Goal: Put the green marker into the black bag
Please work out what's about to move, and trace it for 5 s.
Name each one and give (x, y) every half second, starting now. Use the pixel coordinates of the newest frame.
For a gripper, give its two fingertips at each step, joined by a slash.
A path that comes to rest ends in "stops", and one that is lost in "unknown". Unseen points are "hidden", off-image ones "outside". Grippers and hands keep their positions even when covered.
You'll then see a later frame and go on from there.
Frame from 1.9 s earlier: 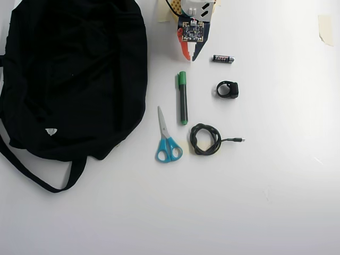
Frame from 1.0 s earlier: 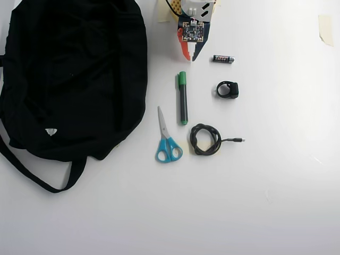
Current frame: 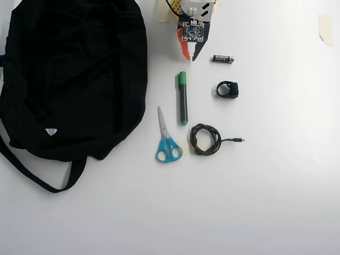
gripper: (195, 61)/(195, 61) (195, 65)/(195, 65) (200, 79)/(200, 79) (208, 85)/(208, 85) (217, 104)/(217, 104) (226, 139)/(226, 139) (218, 142)/(217, 143) (216, 134)/(215, 134) (201, 97)/(201, 97) (195, 82)/(195, 82) (193, 83)/(190, 85)

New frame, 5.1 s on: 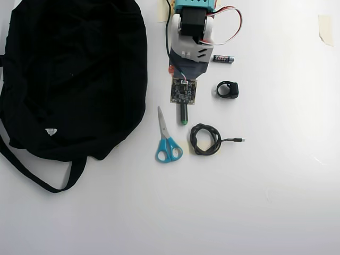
gripper: (194, 84)/(188, 87) (197, 86)/(183, 94) (200, 92)/(187, 101) (200, 97)/(187, 106) (196, 94)/(183, 102) (195, 94)/(182, 102) (195, 94)/(185, 100) (195, 94)/(192, 96) (195, 94)/(192, 96) (196, 94)/(193, 96) (196, 91)/(193, 93)

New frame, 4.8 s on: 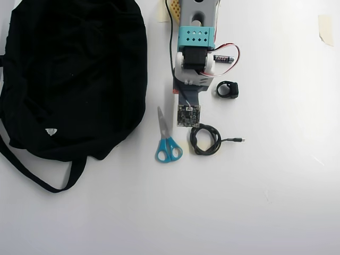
green marker: hidden (185, 89) (140, 75) (80, 37) (78, 52) stops
gripper: (196, 94)/(193, 96) (194, 90)/(191, 91) (155, 84)/(151, 84) (107, 63)/(103, 61) (98, 65)/(85, 58) (198, 77)/(193, 78) (208, 62)/(208, 62) (206, 59)/(206, 59) stops

